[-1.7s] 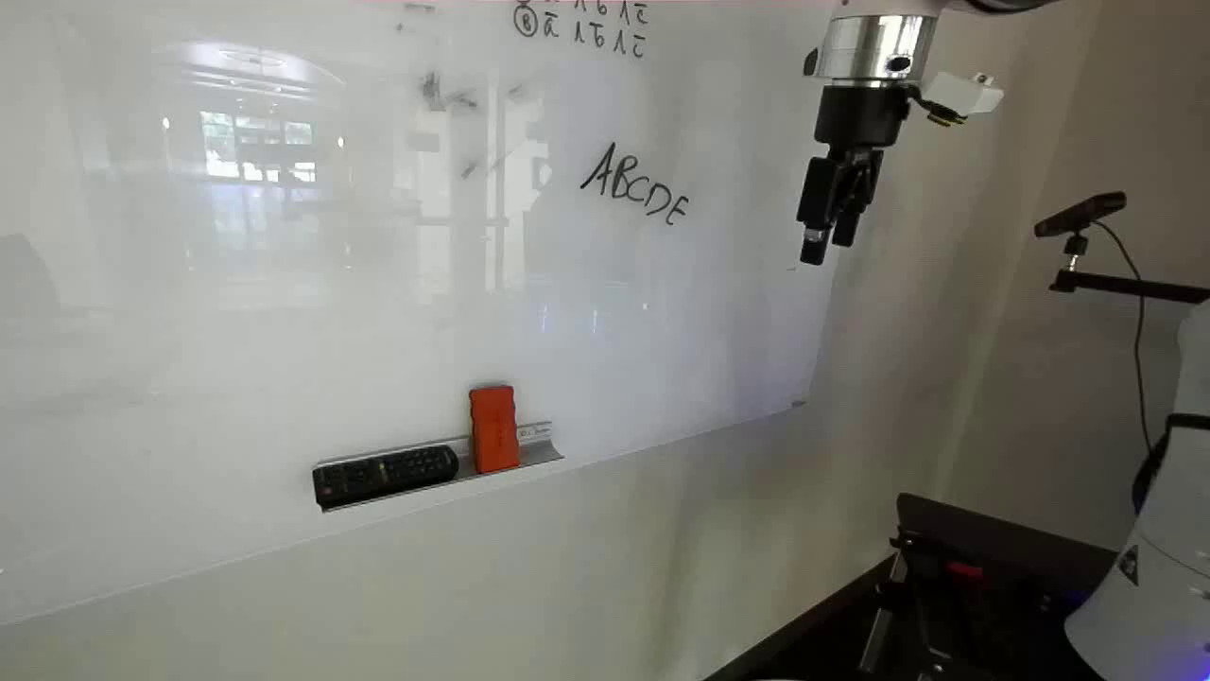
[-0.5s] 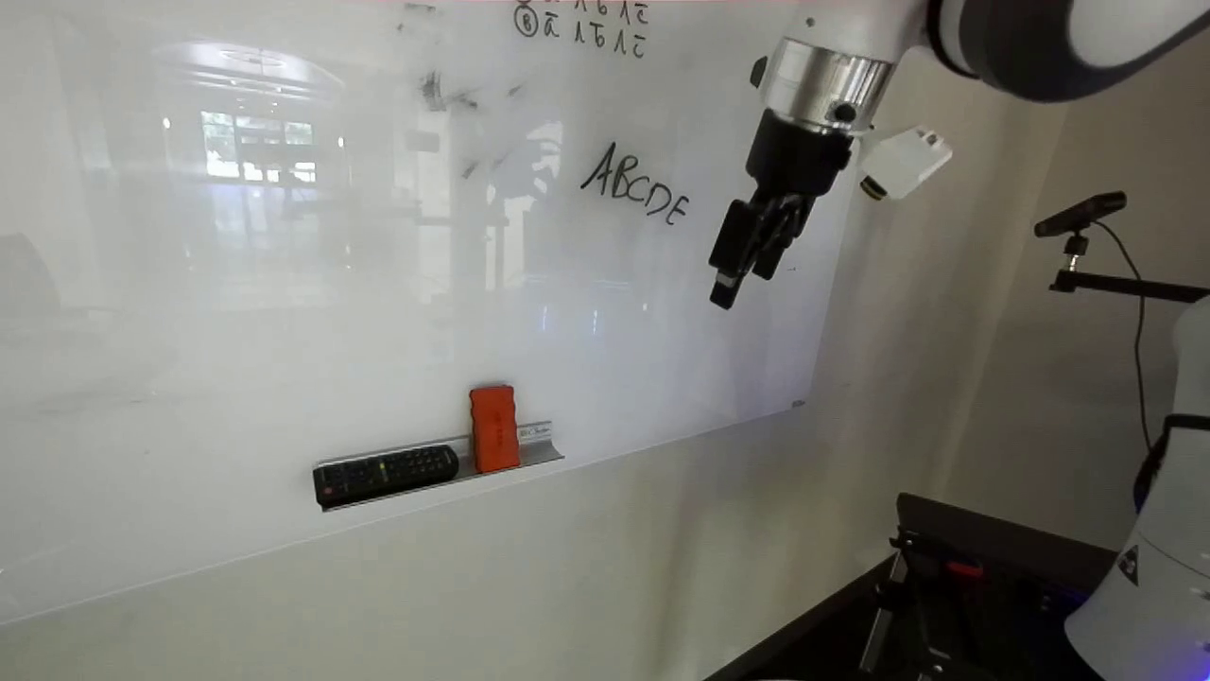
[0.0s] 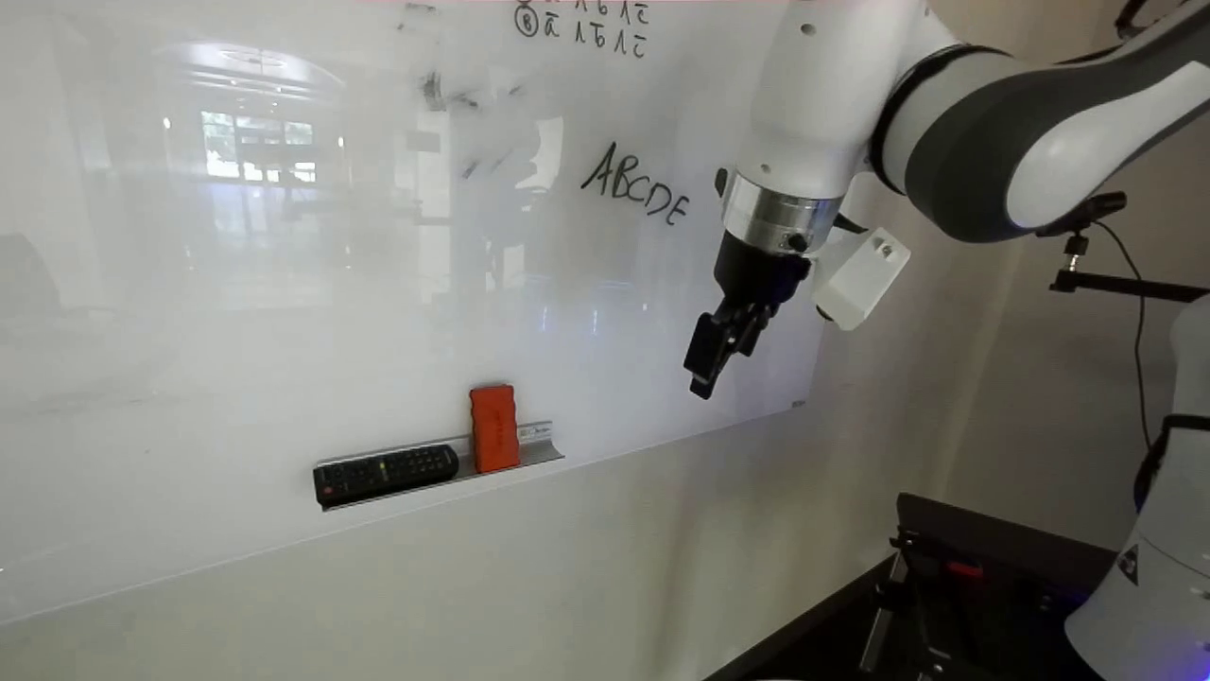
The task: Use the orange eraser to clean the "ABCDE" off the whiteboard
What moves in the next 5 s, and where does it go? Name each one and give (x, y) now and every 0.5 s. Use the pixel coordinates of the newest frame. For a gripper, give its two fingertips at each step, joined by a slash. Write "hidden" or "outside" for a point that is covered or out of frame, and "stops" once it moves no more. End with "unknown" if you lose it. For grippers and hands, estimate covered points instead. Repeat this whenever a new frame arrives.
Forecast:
gripper: (737, 352)/(699, 390) (734, 350)/(695, 390) (702, 390)/(654, 436) (680, 418)/(624, 451) (674, 416)/(616, 443) (633, 427)/(569, 437) (586, 407)/(521, 414) (584, 405)/(520, 413) (571, 414)/(507, 422) (548, 425)/(485, 434) (529, 425)/(466, 436)

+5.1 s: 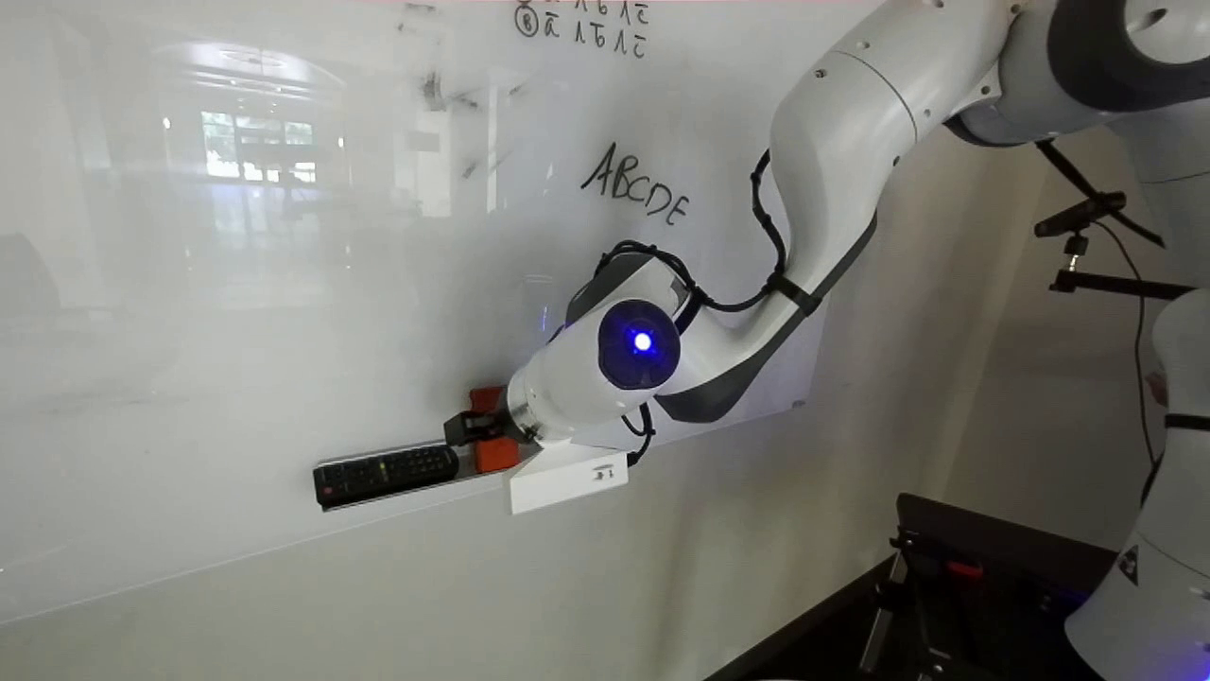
orange eraser: (495, 429) (493, 429) (492, 429) (492, 429) (489, 429) (481, 429) (485, 424) (502, 414) (519, 404) (530, 408) (530, 416)
gripper: (525, 427)/(463, 439) (517, 432)/(455, 445) (512, 427)/(451, 442) (510, 423)/(450, 440) (510, 423)/(450, 440) (495, 426)/(458, 438) (494, 426)/(459, 437) (528, 408)/(491, 415) (544, 402)/(506, 403) (547, 408)/(510, 407) (549, 417)/(513, 417)

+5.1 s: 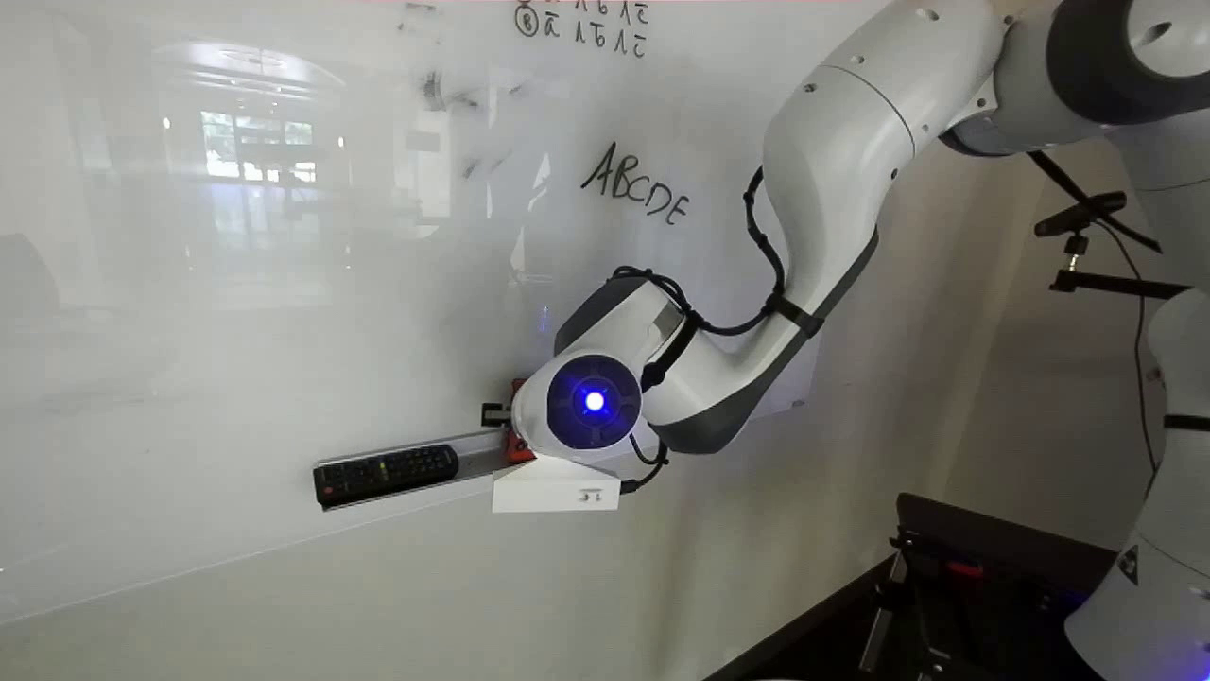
gripper: (549, 420)/(512, 420) (557, 423)/(495, 423) (543, 420)/(480, 428) (529, 411)/(474, 432) (533, 407)/(484, 438) (538, 405)/(487, 435) (550, 398)/(495, 418) (551, 399)/(495, 415) (545, 400)/(496, 412) (534, 403)/(502, 411) (538, 391)/(505, 398)

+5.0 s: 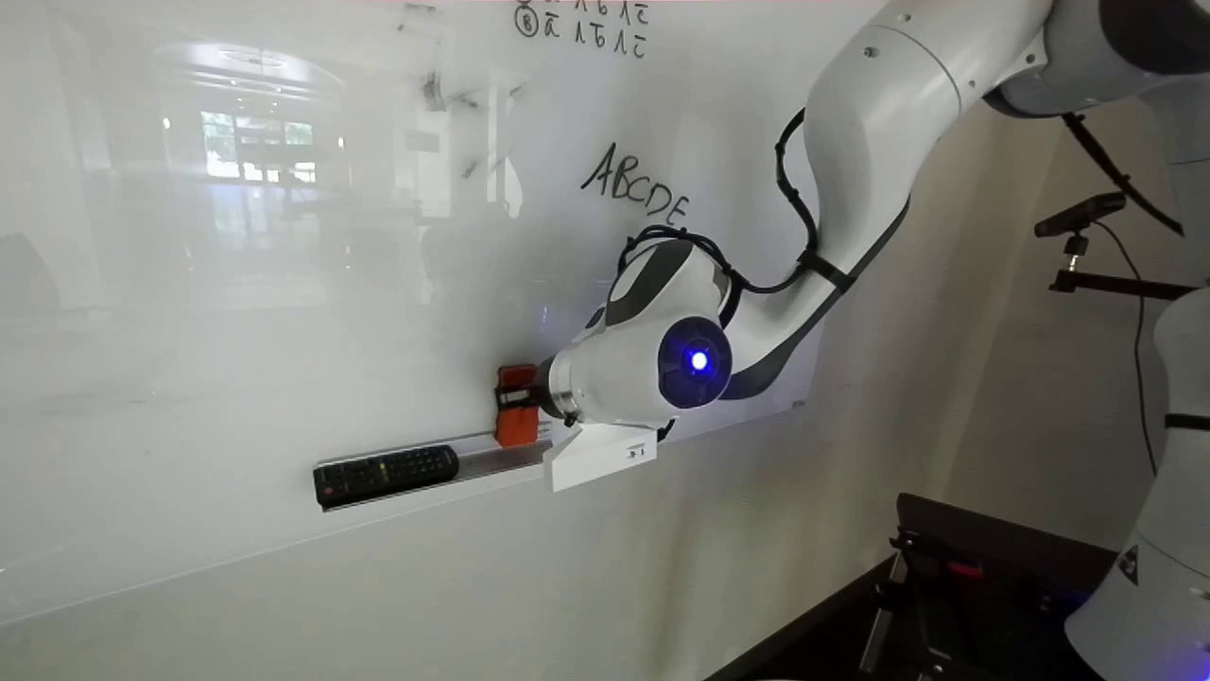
orange eraser: (518, 405) (539, 323) (537, 300) (532, 280) (531, 233) (533, 176) (546, 154) (589, 165) (641, 183) (692, 202) (712, 213)
gripper: (538, 391)/(505, 398) (562, 312)/(528, 311) (569, 266)/(536, 260) (559, 271)/(525, 261) (556, 223)/(523, 206) (558, 163)/(526, 143) (571, 138)/(540, 121) (604, 150)/(575, 134) (666, 173)/(639, 158) (713, 194)/(687, 181) (738, 205)/(712, 193)

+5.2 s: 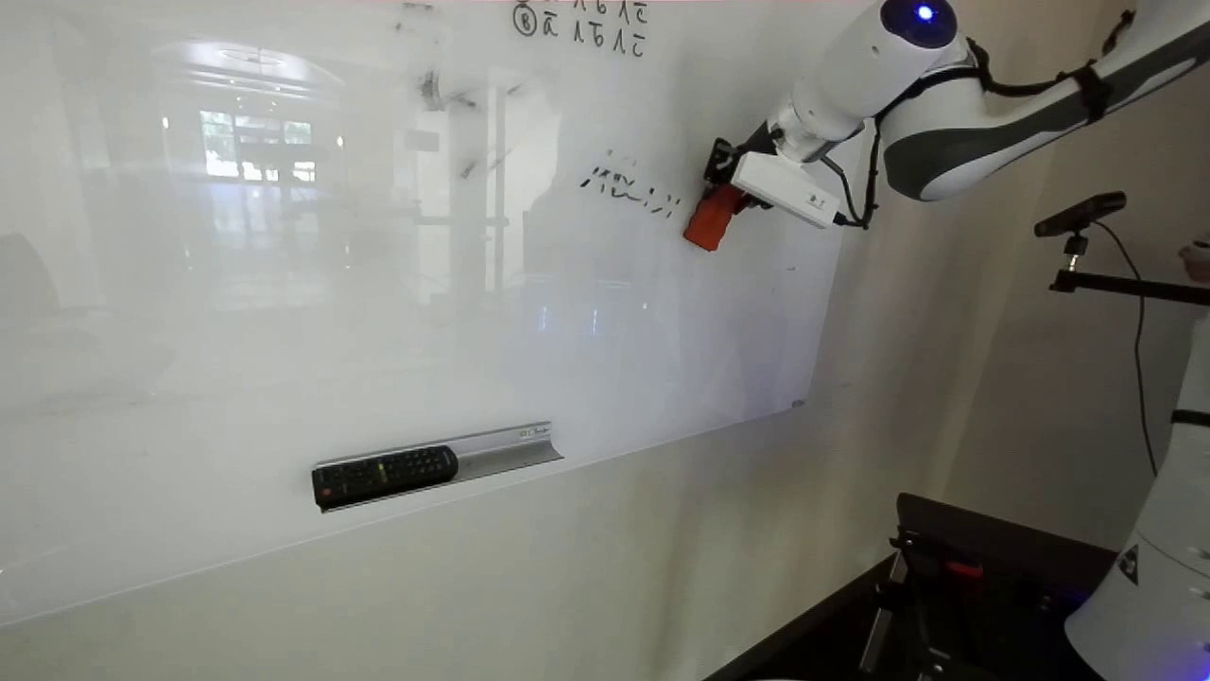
orange eraser: (715, 216) (672, 223) (628, 212) (575, 192) (540, 188) (537, 219) (543, 292) (537, 343) (521, 368) (526, 391) (527, 418)
gripper: (733, 208)/(706, 195) (692, 214)/(667, 198) (650, 204)/(627, 185) (597, 183)/(573, 159) (565, 176)/(540, 149) (560, 225)/(532, 205) (567, 295)/(537, 288) (556, 321)/(525, 322) (539, 347)/(507, 351) (544, 369)/(512, 374) (545, 395)/(513, 400)

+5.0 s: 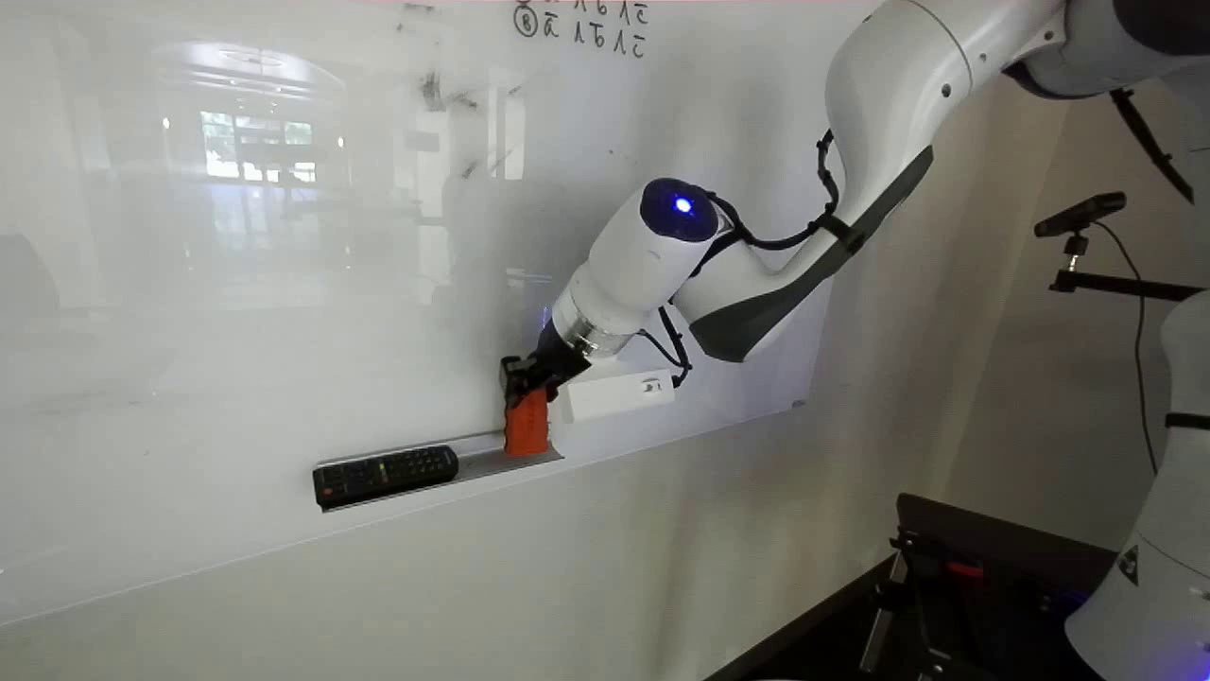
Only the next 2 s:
gripper: (545, 395)/(513, 400) (541, 405)/(509, 411) (538, 405)/(506, 412) (547, 401)/(497, 410) (544, 387)/(486, 397)

